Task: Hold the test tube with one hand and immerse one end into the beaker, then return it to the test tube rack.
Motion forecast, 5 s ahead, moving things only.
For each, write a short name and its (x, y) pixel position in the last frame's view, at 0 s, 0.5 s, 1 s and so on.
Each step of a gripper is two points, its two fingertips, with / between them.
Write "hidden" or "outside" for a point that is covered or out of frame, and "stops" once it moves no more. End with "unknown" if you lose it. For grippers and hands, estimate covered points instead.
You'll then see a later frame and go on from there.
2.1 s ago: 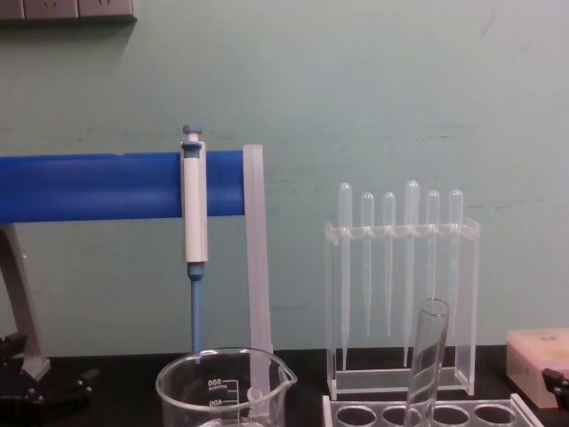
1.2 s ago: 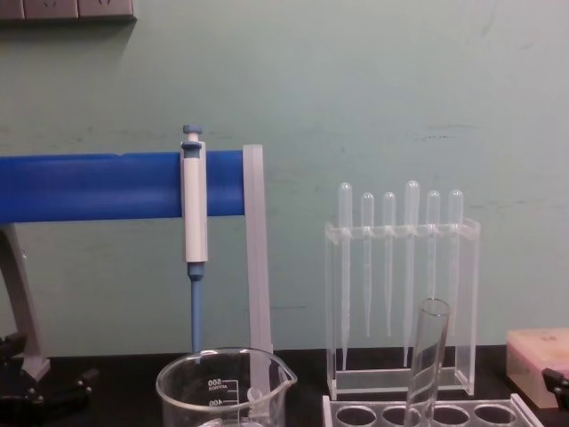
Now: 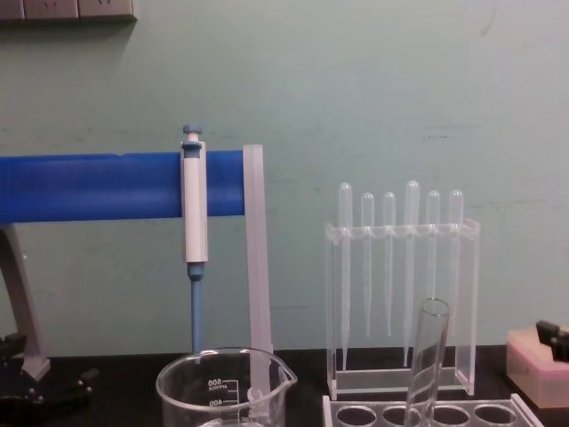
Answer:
glass test tube: (420, 409) (420, 409) (420, 409) (420, 409) (420, 409) (420, 409) (420, 409) (423, 407) (427, 398) (429, 360) (420, 298)
robot's right gripper: (546, 332)/outside (557, 319)/outside (550, 381)/(547, 303) (474, 384)/(474, 310) (422, 379)/(433, 314) (409, 389)/(421, 323) (409, 374)/(417, 331) (417, 359)/(419, 343) (417, 356)/(420, 340) (417, 308)/(419, 294) (417, 236)/(419, 226)

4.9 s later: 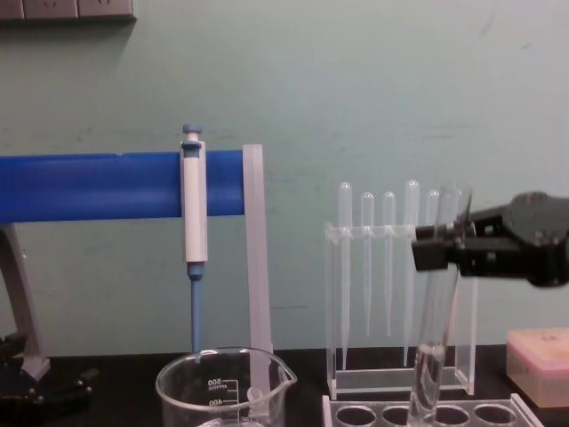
glass test tube: (437, 315) (353, 229) (261, 203) (242, 289) (236, 345) (242, 372) stops
robot's right gripper: (421, 256)/(423, 245) (356, 163)/(360, 155) (240, 142)/(247, 135) (216, 236)/(223, 227) (217, 294)/(223, 283) (220, 324)/(227, 312) stops

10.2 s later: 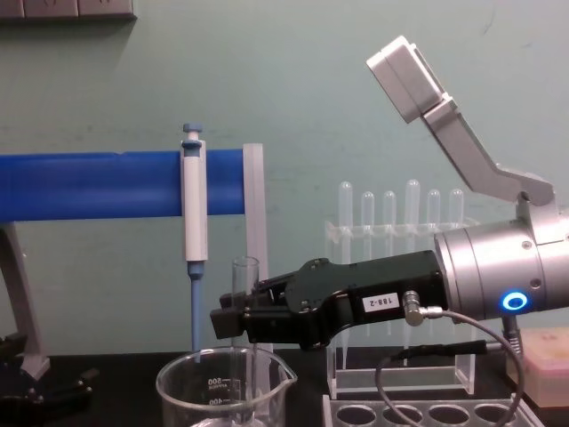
glass test tube: (243, 373) (243, 373) (243, 373) (243, 373) (243, 373) (244, 326) (269, 249) (324, 221) (382, 261) (441, 301) (430, 319)
robot's right gripper: (221, 322)/(228, 310) (221, 322)/(228, 310) (221, 322)/(228, 310) (221, 322)/(228, 310) (221, 322)/(228, 310) (220, 276)/(226, 265) (245, 176)/(250, 168) (318, 144)/(321, 137) (411, 195)/(413, 186) (425, 242)/(427, 231) (413, 253)/(415, 243)

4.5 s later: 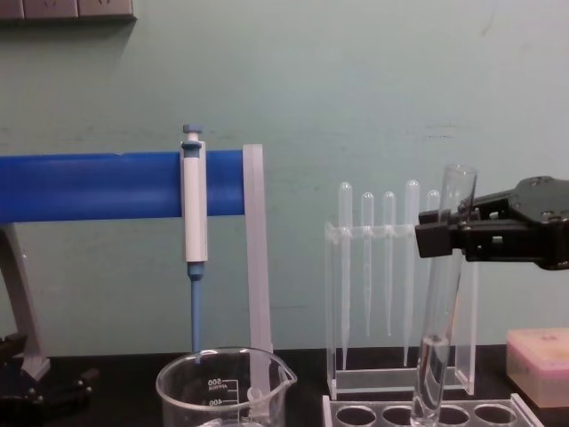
glass test tube: (441, 301) (430, 319) (422, 341) (424, 373) (420, 394) (419, 401) (418, 408) stops
robot's right gripper: (425, 242)/(427, 231) (413, 253)/(415, 243) (407, 282)/(410, 271) (405, 327)/(408, 315) (400, 351)/(403, 337) (400, 352)/(403, 336) (394, 367)/(403, 323) (390, 338)/(403, 276) (421, 238)/(455, 195) (480, 280)/(543, 251) (478, 313)/(547, 288)

